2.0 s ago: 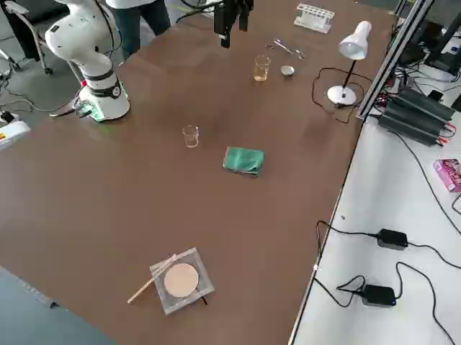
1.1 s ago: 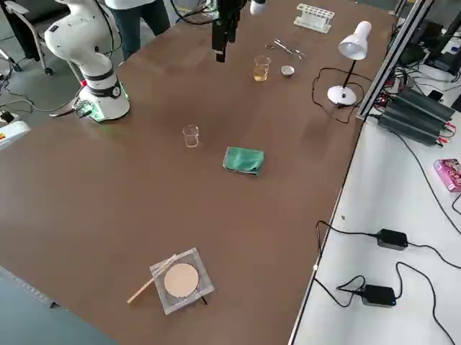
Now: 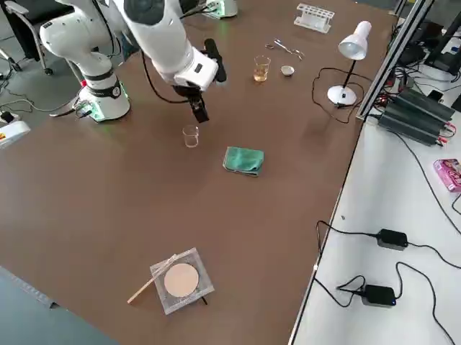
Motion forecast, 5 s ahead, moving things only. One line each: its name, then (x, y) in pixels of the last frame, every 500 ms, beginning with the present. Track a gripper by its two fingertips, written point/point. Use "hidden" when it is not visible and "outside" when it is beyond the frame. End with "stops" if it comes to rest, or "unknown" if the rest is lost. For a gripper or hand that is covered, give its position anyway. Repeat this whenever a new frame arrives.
robot's left gripper: outside outside outside outside outside outside/(326, 2) outside/(324, 2) (315, 0)/(322, 3) stops
robot's right gripper: (205, 120)/(197, 95) (200, 148)/(186, 128) (194, 159)/(177, 143) (191, 157)/(172, 144) (185, 157)/(167, 146) (187, 154)/(170, 143) (192, 150)/(174, 139) (196, 149)/(178, 138) (198, 146)/(180, 136) (199, 145)/(182, 134) (204, 141)/(186, 131)

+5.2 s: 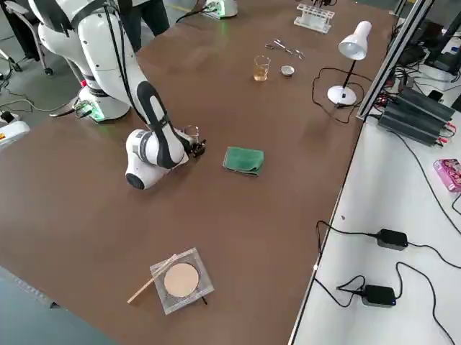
small clear glass beaker: (191, 137) (191, 137) (191, 137) (191, 137) (191, 137) (191, 136) (192, 136) (193, 135) (194, 133) (203, 127) (217, 118)
robot's left gripper: (315, 2)/(321, 3) (316, 1)/(320, 3) (318, 1)/(321, 2) outside outside outside outside outside outside (308, 6)/(311, 8) (297, 11)/(301, 13)
robot's right gripper: (204, 141)/(186, 131) (204, 141)/(186, 131) (203, 142)/(185, 132) (203, 142)/(186, 132) (202, 140)/(186, 131) (202, 140)/(186, 131) (201, 139)/(189, 132) (200, 137)/(191, 132) (200, 136)/(193, 132) (211, 129)/(204, 125) (225, 119)/(218, 115)

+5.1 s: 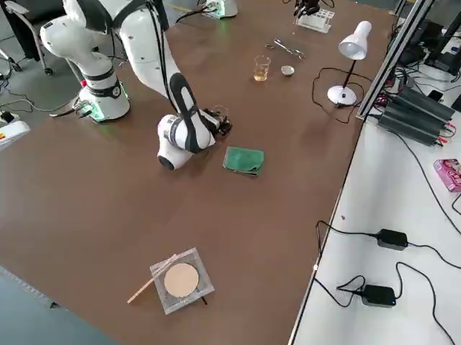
small clear glass beaker: (220, 116) (226, 109) (233, 101) (239, 94) (240, 93) (241, 91) (242, 89) (244, 87) stops
robot's left gripper: (296, 13)/(299, 15) (292, 20)/(295, 22) (286, 27)/(289, 29) (278, 33)/(282, 34) (272, 38)/(276, 40) (274, 43)/(277, 44) (268, 44)/(272, 45) (267, 46)/(271, 47) stops
robot's right gripper: (227, 117)/(221, 113) (237, 106)/(230, 102) (241, 102)/(235, 97) (246, 95)/(240, 91) (248, 93)/(243, 88) (248, 92)/(242, 87) (247, 90)/(241, 85) (249, 86)/(243, 81) stops

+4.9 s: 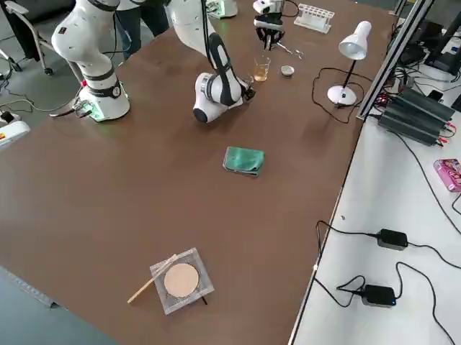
small clear glass beaker: (246, 84) (246, 84) (246, 84) (246, 84) (246, 84) (246, 84) (246, 81) (248, 74) (250, 66) (251, 52) (250, 49)
robot's left gripper: (266, 47)/(270, 48) (265, 48)/(269, 49) (266, 48)/(270, 49) (267, 48)/(271, 49) (265, 48)/(269, 48) (267, 45)/(270, 46) (291, 32)/(295, 33) (319, 12)/(323, 13) outside outside outside
robot's right gripper: (251, 85)/(245, 80) (251, 85)/(245, 80) (251, 85)/(245, 80) (251, 85)/(245, 80) (251, 85)/(245, 80) (251, 85)/(245, 80) (251, 84)/(245, 79) (252, 80)/(247, 75) (258, 62)/(252, 57) (257, 50)/(253, 43) (255, 47)/(251, 41)

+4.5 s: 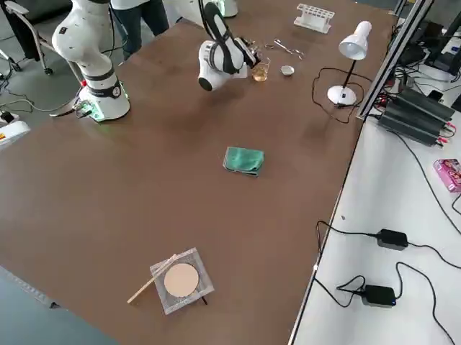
small clear glass beaker: (251, 52) (250, 49) (249, 47) (249, 46) (250, 45) (251, 44) (254, 43) (257, 43) stops
pink box: (450, 175) (450, 175) (450, 175) (445, 175) (440, 176) (437, 176) hidden hidden hidden hidden hidden
robot's right gripper: (257, 50)/(253, 43) (255, 47)/(251, 41) (252, 47)/(249, 39) (251, 47)/(248, 39) (254, 43)/(252, 36) (256, 44)/(254, 36) (260, 44)/(259, 36) stops

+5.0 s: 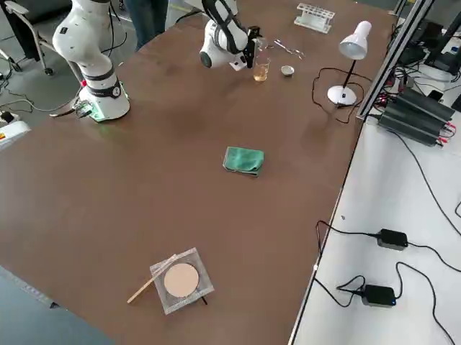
robot's left gripper: outside outside (318, 0)/(321, 1) (317, 0)/(323, 1) outside outside outside outside outside outside outside
robot's right gripper: (261, 43)/(262, 36) (261, 43)/(262, 36) (261, 43)/(263, 36) (262, 43)/(263, 36) (261, 43)/(263, 36) (261, 42)/(264, 35) (262, 41)/(265, 35) (262, 41)/(266, 36) (262, 40)/(266, 35) (264, 38)/(267, 32) (269, 39)/(270, 31)

